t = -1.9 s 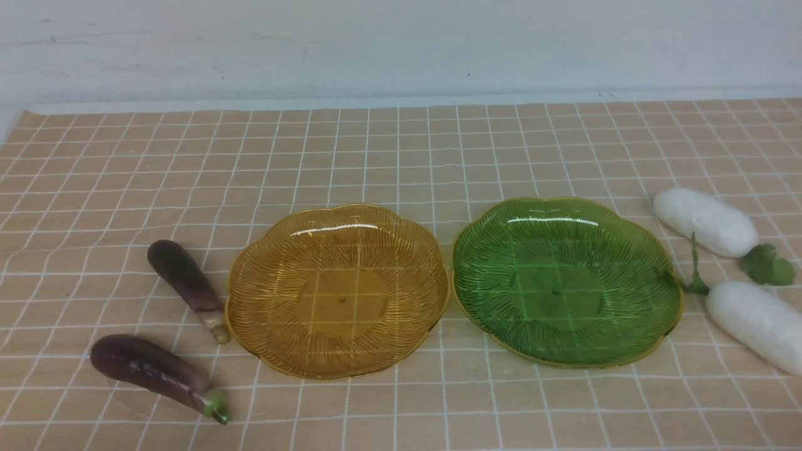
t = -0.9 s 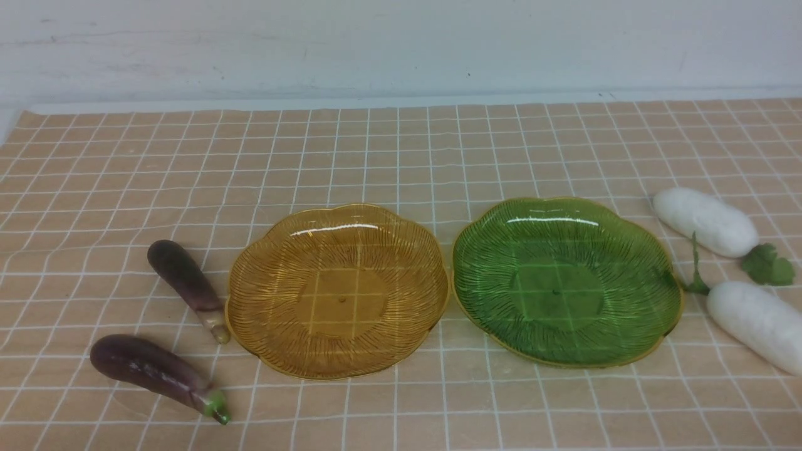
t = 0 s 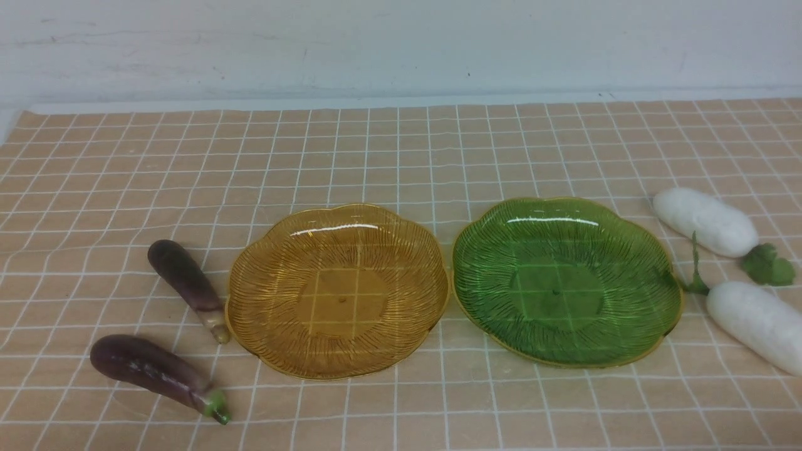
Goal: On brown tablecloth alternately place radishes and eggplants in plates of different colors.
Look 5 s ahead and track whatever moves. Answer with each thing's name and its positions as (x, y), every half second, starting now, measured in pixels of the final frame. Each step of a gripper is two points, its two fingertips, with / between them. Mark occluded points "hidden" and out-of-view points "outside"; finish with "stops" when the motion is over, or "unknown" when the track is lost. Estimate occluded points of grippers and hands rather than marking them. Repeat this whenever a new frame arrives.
white radish with long leaves: (759, 326) (759, 326) (759, 326) (759, 326) (759, 326) (721, 230) (680, 229) (638, 252) (597, 274) (608, 269) (606, 271)
white radish with broad leaves: (708, 223) (708, 223) (708, 223) (708, 223) (708, 223) (708, 223) (707, 222) (706, 221) (704, 220) (759, 187) (632, 258)
left gripper: outside outside outside (211, 432)/(188, 445) (215, 426)/(193, 441) (215, 426)/(193, 441) (214, 425)/(192, 441) (212, 424)/(190, 440) (211, 423)/(188, 440) (211, 423)/(188, 440) (203, 413)/(163, 441)
right gripper: outside outside outside (768, 319)/(801, 330) (737, 343)/(779, 309) (691, 243)/(746, 224) (682, 226)/(735, 207) (683, 230)/(729, 208) (683, 234)/(723, 208) (723, 190)/(767, 170) (606, 259)/(656, 240)

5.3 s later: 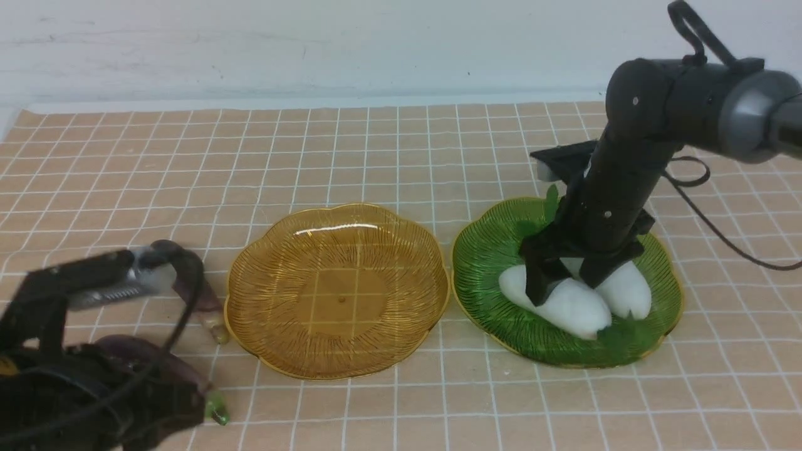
purple eggplant with pale stem: (187, 286) (187, 286) (187, 286) (189, 267) (196, 240) (345, 265) (356, 285) (338, 293) stops
purple eggplant with green stem: (155, 373) (155, 373) (155, 373) (155, 373) (155, 373) (155, 373) (155, 373) (155, 373) (156, 373) (155, 377) (219, 332)
left gripper: (198, 407)/(148, 441) (107, 336)/(31, 373) (167, 271)/(115, 304) (202, 259)/(163, 292) (210, 236)/(176, 252) (363, 258)/(327, 269) (262, 285)/(234, 294) (165, 316)/(126, 335) (181, 347)/(118, 385) (178, 358)/(132, 389) (239, 311)/(200, 333)
right gripper: (536, 301)/(589, 282) (536, 233)/(609, 224) (642, 238)/(653, 256) (649, 252)/(659, 272) (651, 253)/(661, 273) (652, 253)/(662, 273) (649, 254)/(659, 274) (647, 254)/(657, 274) (647, 254)/(657, 274) (647, 254)/(657, 274) (658, 251)/(668, 271)

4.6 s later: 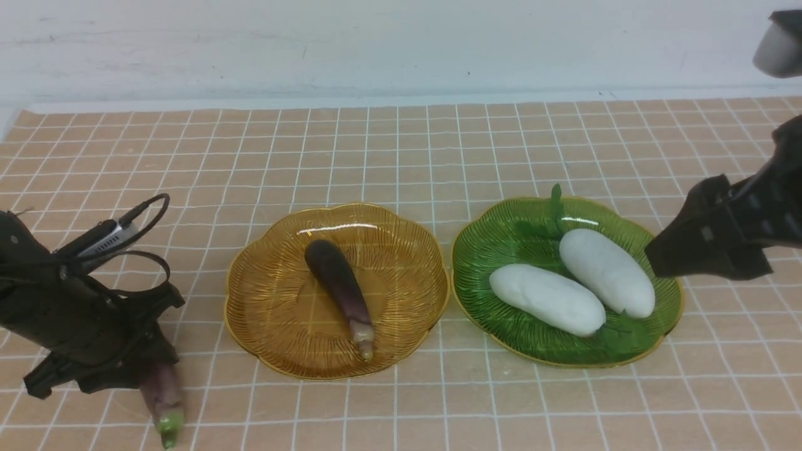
purple eggplant with green stem: (154, 378) (235, 320) (288, 292) (295, 303) stops
left gripper: (174, 358)/(135, 383) (256, 299)/(217, 321) (307, 263)/(266, 284) (311, 263)/(268, 284) (304, 258)/(274, 270) (284, 223)/(271, 229) (240, 181)/(229, 190) (149, 253)/(139, 267) (81, 428)/(73, 446) outside outside
right gripper: (647, 254)/(657, 274) (661, 250)/(671, 270) (669, 247)/(679, 267) outside outside outside outside outside outside outside outside

